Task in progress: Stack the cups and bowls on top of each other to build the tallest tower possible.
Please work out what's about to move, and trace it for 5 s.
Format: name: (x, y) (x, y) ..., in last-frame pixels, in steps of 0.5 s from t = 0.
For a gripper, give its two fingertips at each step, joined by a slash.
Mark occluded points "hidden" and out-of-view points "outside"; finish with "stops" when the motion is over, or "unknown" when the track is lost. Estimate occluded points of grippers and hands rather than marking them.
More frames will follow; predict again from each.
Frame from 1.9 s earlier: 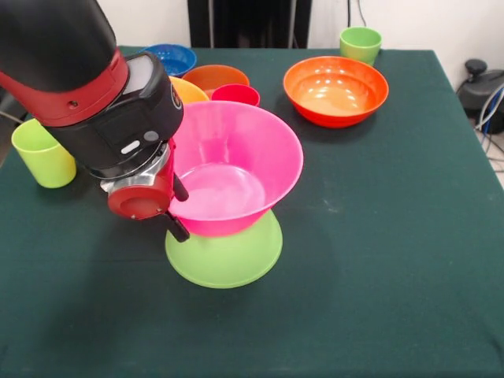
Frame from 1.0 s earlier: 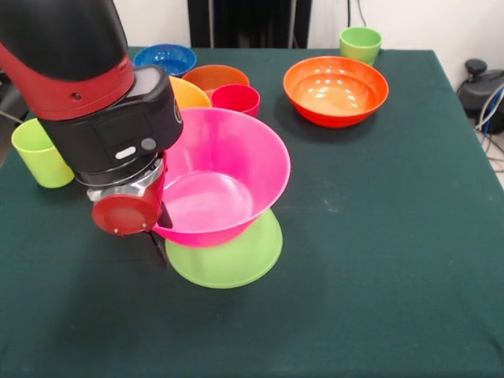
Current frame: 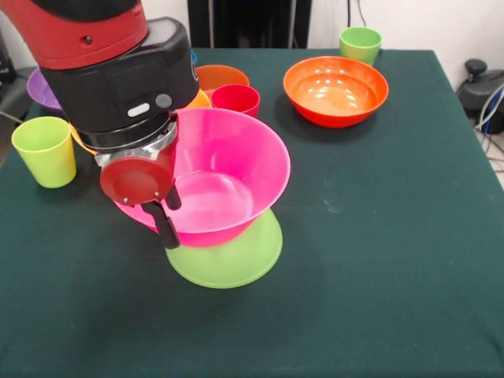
pink bowl: (198, 176) (198, 176) (198, 176) (202, 178) (209, 194) stops
gripper: (169, 242)/(171, 213) (175, 222)/(176, 194) (217, 196)/(215, 170) (261, 204)/(255, 180) (264, 205)/(257, 182) (227, 184)/(223, 161) (192, 152)/(191, 127) (176, 152)/(176, 126) (189, 163)/(188, 137) (216, 191)/(213, 165) (218, 213)/(216, 187)

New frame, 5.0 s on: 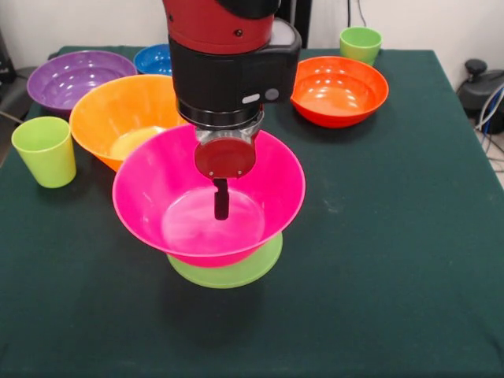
pink bowl: (209, 193) (209, 193) (209, 193) (209, 193) (209, 193) (209, 193) (209, 193) (209, 193) (218, 183) (234, 166) (237, 160)
gripper: (218, 213)/(216, 187) (212, 218)/(210, 193) (220, 218)/(218, 194) (236, 214)/(234, 191) (235, 211)/(233, 188) (236, 204)/(235, 181) (240, 193)/(239, 171) (242, 192)/(242, 169) (246, 189)/(247, 167) (249, 181)/(250, 160) (247, 175)/(249, 155)

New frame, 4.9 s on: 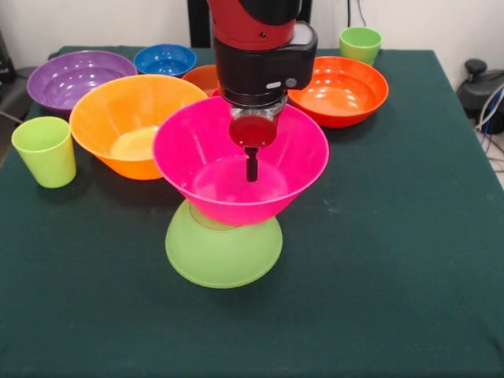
pink bowl: (241, 159) (220, 165) (203, 169) (198, 171) stops
gripper: (249, 176)/(251, 155) (189, 178)/(195, 157) (85, 177)/(100, 157) (83, 177)/(97, 157) (99, 178)/(112, 158) (141, 175)/(149, 154) (187, 172)/(192, 152) (195, 171)/(199, 150) (195, 172)/(199, 153) (226, 187)/(228, 168) (246, 197)/(247, 178)

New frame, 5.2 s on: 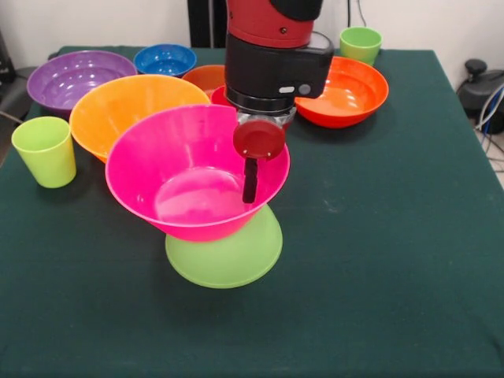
pink bowl: (198, 171) (198, 171) (202, 169) (210, 164) (217, 160) stops
gripper: (246, 197)/(247, 178) (242, 194)/(243, 175) (242, 189)/(244, 170) (245, 184)/(246, 165) (246, 181)/(247, 162) (224, 177)/(228, 159) (182, 171)/(189, 153) (193, 129)/(200, 110) (223, 79)/(227, 60) (289, 68)/(285, 50) (416, 94)/(400, 75)

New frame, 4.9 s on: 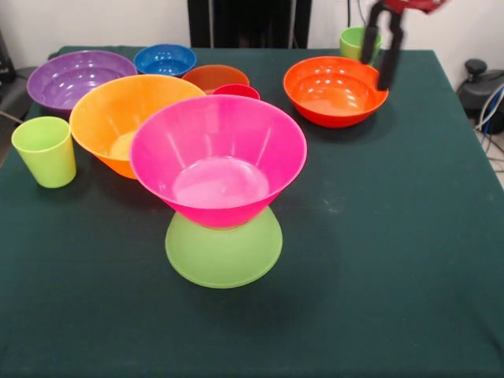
gripper: (394, 87)/(380, 68) (465, 125)/(449, 105) (452, 154)/(439, 134) (383, 132)/(378, 115) (323, 104)/(326, 90) (310, 115)/(315, 102) (328, 120)/(331, 107) (345, 116)/(345, 102) (344, 126)/(343, 113) (330, 139)/(330, 126) (331, 139)/(330, 126)

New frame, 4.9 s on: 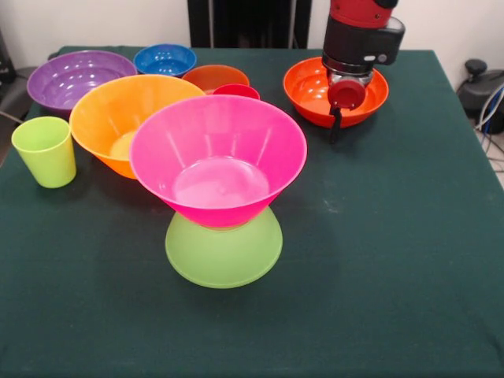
shallow red-orange bowl: (335, 91) (335, 91) (336, 90) (339, 89) (344, 74) (345, 48) (329, 34) (280, 27) (217, 22) (162, 38) (136, 75)
gripper: (331, 139)/(330, 126) (331, 139)/(330, 126) (340, 127)/(339, 123) (343, 116)/(343, 113) (349, 87)/(349, 87) (350, 53)/(350, 53) (327, 44)/(327, 44) (261, 33)/(261, 33) (180, 24)/(180, 24) (117, 45)/(117, 45) (101, 97)/(101, 97)

